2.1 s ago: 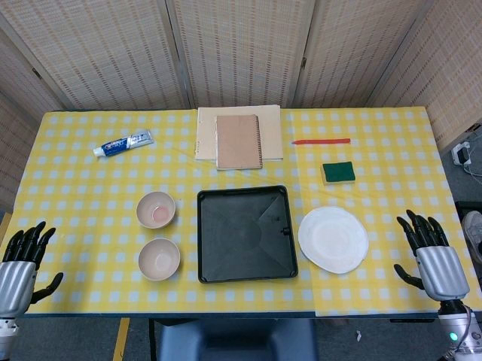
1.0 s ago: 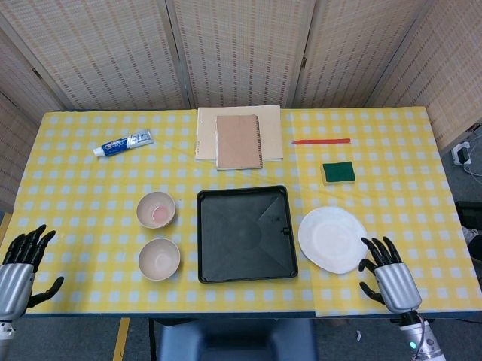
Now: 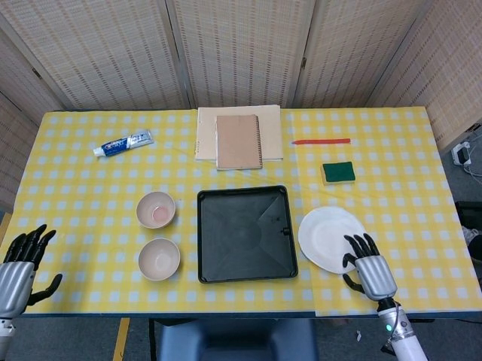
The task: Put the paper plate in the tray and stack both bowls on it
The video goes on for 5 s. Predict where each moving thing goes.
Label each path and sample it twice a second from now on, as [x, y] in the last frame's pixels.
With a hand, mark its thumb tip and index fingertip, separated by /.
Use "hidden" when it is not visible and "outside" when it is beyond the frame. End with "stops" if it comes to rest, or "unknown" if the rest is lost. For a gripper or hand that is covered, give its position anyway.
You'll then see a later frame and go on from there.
white paper plate: [333, 239] [333, 239] [332, 235] [324, 221] [294, 211] [251, 222] [241, 228] [242, 231] stops
left robot hand: [60, 275]/[55, 231] [59, 275]/[54, 230] [57, 273]/[51, 229] [58, 274]/[51, 230] [57, 274]/[50, 230] [52, 273]/[43, 229] [52, 273]/[43, 229] [55, 278]/[42, 228] [66, 287]/[55, 233] [80, 296]/[78, 242] [112, 302]/[117, 264]
right robot hand: [344, 275]/[344, 266] [342, 273]/[342, 265] [343, 266]/[344, 261] [339, 253]/[340, 248] [311, 245]/[311, 239] [267, 245]/[265, 238] [256, 245]/[247, 237] [263, 249]/[243, 228] [313, 262]/[302, 229] [392, 279]/[398, 231] [390, 281]/[395, 232]

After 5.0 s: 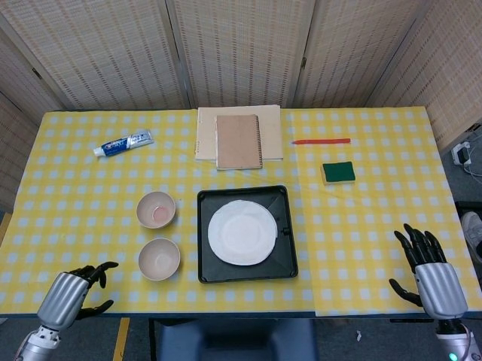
plain beige bowl: [159, 259] [159, 259] [159, 259] [159, 258] [161, 251] [172, 241] [209, 234] [235, 235] [242, 230] [243, 223] [247, 220]
left robot hand: [112, 302]/[117, 264] [137, 290]/[140, 273] [148, 282]/[151, 270] [155, 281]/[156, 272] [158, 273]/[158, 269] [171, 265]/[170, 262] [203, 258]/[206, 253] [231, 257]/[233, 252] [239, 252]/[241, 247] [238, 253]/[248, 231] [220, 249]/[234, 219]
right robot hand: [390, 281]/[395, 232] [387, 278]/[390, 229] [390, 275]/[394, 228] [391, 275]/[395, 227] [392, 275]/[396, 227] [392, 276]/[397, 228] [402, 281]/[410, 232] [417, 283]/[429, 234] [431, 287]/[446, 238] [431, 287]/[446, 238] [426, 287]/[440, 238]

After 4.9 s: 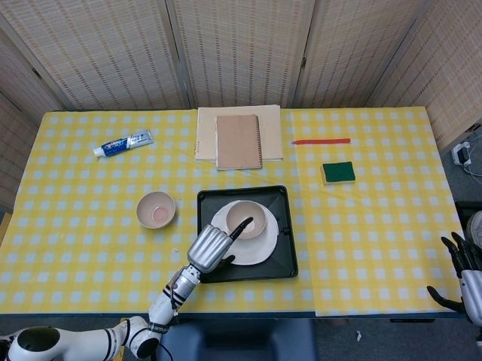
beige bowl with pink bottom: [156, 210] [156, 210] [156, 210] [156, 210] [162, 209] [170, 208] [202, 200] [228, 209] [244, 216] [243, 220] [247, 218]
left robot hand: [234, 257]/[252, 219] [186, 231]/[193, 218] [164, 230]/[169, 216] [156, 231]/[160, 218] [156, 228]/[157, 224] [163, 226]/[163, 223] [192, 220]/[192, 216] [218, 228]/[220, 224] [233, 236]/[236, 228] [232, 240]/[236, 229] [230, 246]/[245, 210]
right robot hand: [428, 287]/[442, 238] [422, 289]/[434, 239] [417, 287]/[426, 238] [414, 287]/[424, 238] [415, 287]/[424, 238] [414, 288]/[423, 238] [413, 289]/[423, 240] [421, 292]/[432, 242] [438, 296]/[456, 247] [447, 296]/[472, 246] [445, 297]/[465, 247]

